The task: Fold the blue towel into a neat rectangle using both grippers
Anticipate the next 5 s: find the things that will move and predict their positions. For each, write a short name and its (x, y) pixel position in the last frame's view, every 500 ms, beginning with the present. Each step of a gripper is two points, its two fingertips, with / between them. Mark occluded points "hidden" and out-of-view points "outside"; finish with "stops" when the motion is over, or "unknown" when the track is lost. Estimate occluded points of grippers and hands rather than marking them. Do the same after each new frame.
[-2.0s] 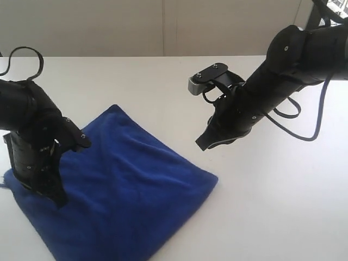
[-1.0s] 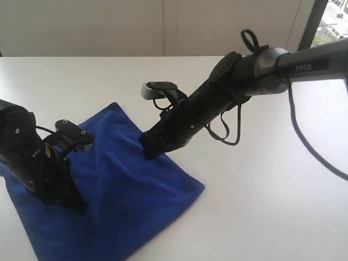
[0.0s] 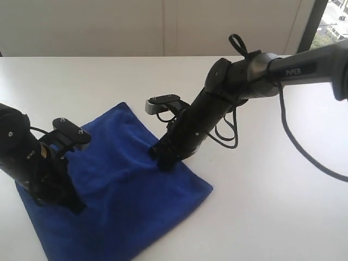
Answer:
blue towel: (107, 188) (107, 188) (140, 179) (168, 183) (178, 185) (179, 185) stops
robot's left gripper: (64, 196)/(66, 197) (45, 194)/(47, 195) (34, 228)/(36, 229) (34, 228)/(37, 229) (38, 223)/(40, 224) (38, 223)/(40, 224) (38, 224)/(40, 225) (46, 220)/(48, 221) (92, 163)/(93, 165) (105, 193)/(105, 195) (135, 203)/(136, 208)
robot's right gripper: (161, 170)/(161, 170) (143, 148)/(143, 148) (177, 144)/(177, 144) (219, 158)/(219, 158) (210, 125)/(210, 125) (208, 139)/(208, 139) (208, 135)/(208, 135) (213, 128)/(213, 128) (251, 106)/(251, 106) (286, 167)/(286, 167) (273, 188)/(275, 180)

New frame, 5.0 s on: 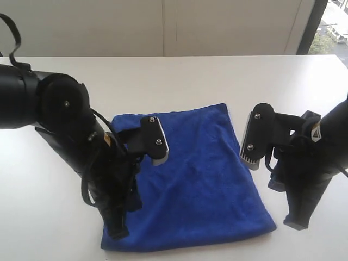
blue towel: (180, 182) (178, 183) (171, 184) (171, 184) (171, 184) (171, 184) (171, 184) (171, 185) (171, 187) (174, 191) (177, 196)
robot's left gripper: (135, 203)/(136, 208) (119, 212)/(120, 214) (103, 211)/(103, 213) (86, 195)/(86, 197) (82, 219)/(77, 250) (92, 213)/(85, 253) (92, 220)/(85, 260) (92, 221)/(85, 259) (93, 222)/(86, 258) (81, 239)/outside (85, 230)/(80, 260)
robot's right gripper: (273, 188)/(275, 180) (264, 189)/(266, 181) (262, 185)/(264, 177) (261, 193)/(260, 184) (258, 246)/(247, 215) (254, 252)/(245, 223) (253, 257)/(244, 229) (252, 260)/(244, 232) (247, 250)/(245, 242) outside (258, 257)/(257, 252)

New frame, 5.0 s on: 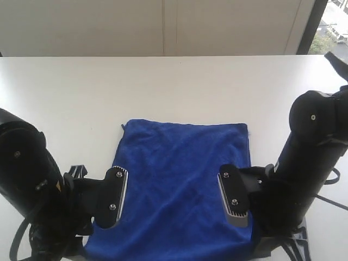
blue towel: (177, 196) (178, 195) (177, 195) (177, 195) (177, 195) (175, 198) (172, 198) (170, 188) (171, 179) (173, 172) (171, 166)
robot's left gripper: (85, 230)/(80, 260) (101, 228)/outside (101, 245)/outside (102, 245)/outside (103, 250)/outside outside (93, 260)/outside (88, 239)/(87, 245) (108, 184)/(108, 189) (112, 162)/(113, 166) (107, 148)/(109, 152)
robot's right gripper: (258, 257)/(257, 252) (264, 250)/(263, 246) (262, 248)/(261, 244) (262, 248)/(262, 244) (262, 248)/(262, 244) (264, 251)/(264, 247) (260, 232)/(260, 228) (257, 213)/(258, 209) (240, 160)/(243, 158) (234, 141)/(235, 140) (222, 123)/(222, 122)

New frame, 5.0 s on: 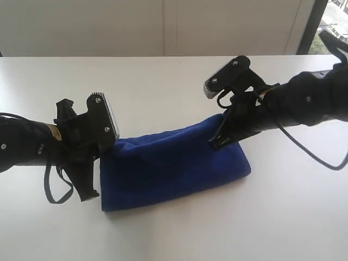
blue towel: (171, 166) (170, 160) (170, 161) (170, 159) (170, 158) (169, 157) (159, 157) (147, 156) (145, 155) stops
robot's left gripper: (107, 148)/(109, 152) (106, 144)/(108, 147) (110, 148)/(111, 151) (107, 139)/(115, 154) (102, 105)/(115, 121) (116, 169)/(118, 170) (96, 170)/(97, 172) (96, 132)/(97, 133) (95, 143)/(96, 145) (92, 140)/(93, 141) (91, 142)/(92, 143)
robot's right gripper: (222, 123)/(222, 122) (214, 119)/(214, 118) (211, 127)/(212, 126) (203, 126)/(217, 115) (214, 108)/(233, 94) (219, 156)/(219, 156) (219, 152)/(219, 152) (189, 117)/(189, 117) (184, 130)/(184, 130) (195, 132)/(195, 132) (199, 136)/(199, 136)

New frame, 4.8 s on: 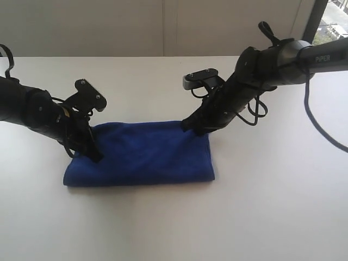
blue towel: (143, 154) (143, 155) (148, 154) (148, 154) (147, 156) (148, 156) (151, 156) stops
robot's left gripper: (92, 141)/(93, 142) (89, 141)/(90, 143) (82, 124)/(83, 125) (100, 176)/(101, 178) (91, 185)/(93, 187) (77, 187)/(79, 189) (70, 178)/(71, 179) (66, 109)/(67, 111) outside outside outside
robot's right gripper: (197, 135)/(197, 135) (200, 136)/(200, 136) (203, 121)/(203, 121) (196, 172)/(196, 172) (203, 175)/(204, 175) (204, 175)/(204, 175) (203, 173)/(203, 173) (204, 113)/(204, 113) (280, 39)/(280, 39) (308, 120)/(308, 120) (294, 175)/(294, 175)

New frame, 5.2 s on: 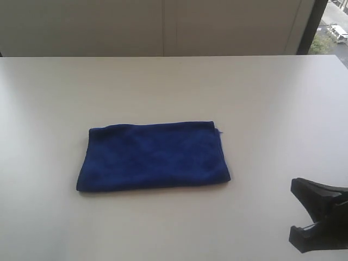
robot's right gripper: (294, 186)/(294, 186) (294, 190)/(294, 190) (294, 191)/(294, 191) (294, 191)/(294, 191) (294, 191)/(294, 191) (294, 191)/(294, 191) (294, 191)/(294, 191) (294, 191)/(294, 191) (315, 163)/(315, 163) outside outside

